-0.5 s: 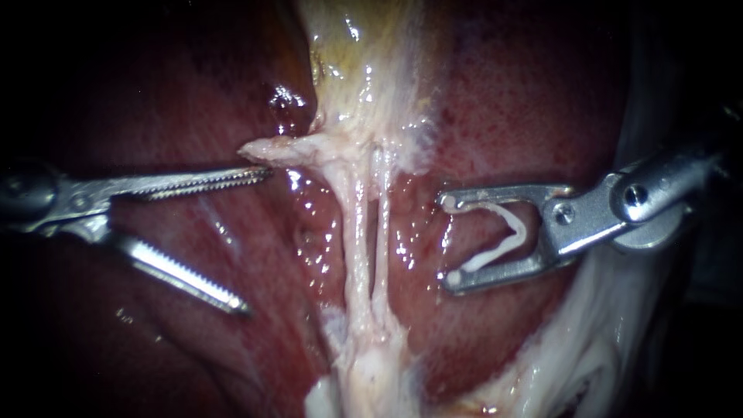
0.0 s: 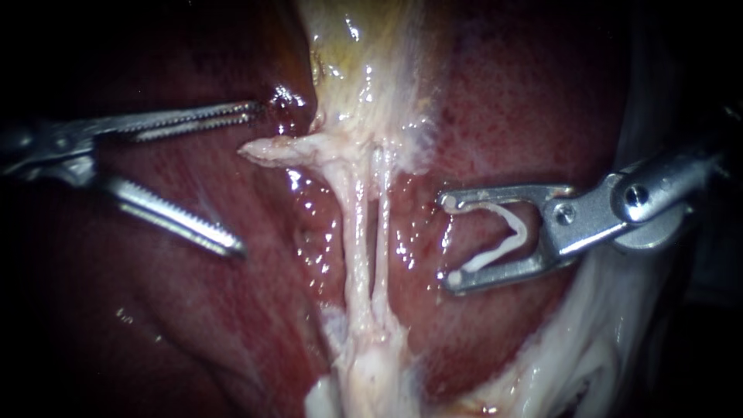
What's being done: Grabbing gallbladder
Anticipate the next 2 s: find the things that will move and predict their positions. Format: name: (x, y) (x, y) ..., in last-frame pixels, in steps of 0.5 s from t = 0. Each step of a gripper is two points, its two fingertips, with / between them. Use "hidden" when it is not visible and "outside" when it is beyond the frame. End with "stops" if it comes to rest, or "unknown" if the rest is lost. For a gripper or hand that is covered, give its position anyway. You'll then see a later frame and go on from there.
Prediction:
yellowish gallbladder: (365, 79) (365, 79) (365, 79) (359, 75) (351, 70)
left gripper: (259, 110)/(244, 253) (286, 80)/(295, 179) (313, 131)/(312, 154) (292, 126)/(291, 140) (269, 108)/(268, 122)

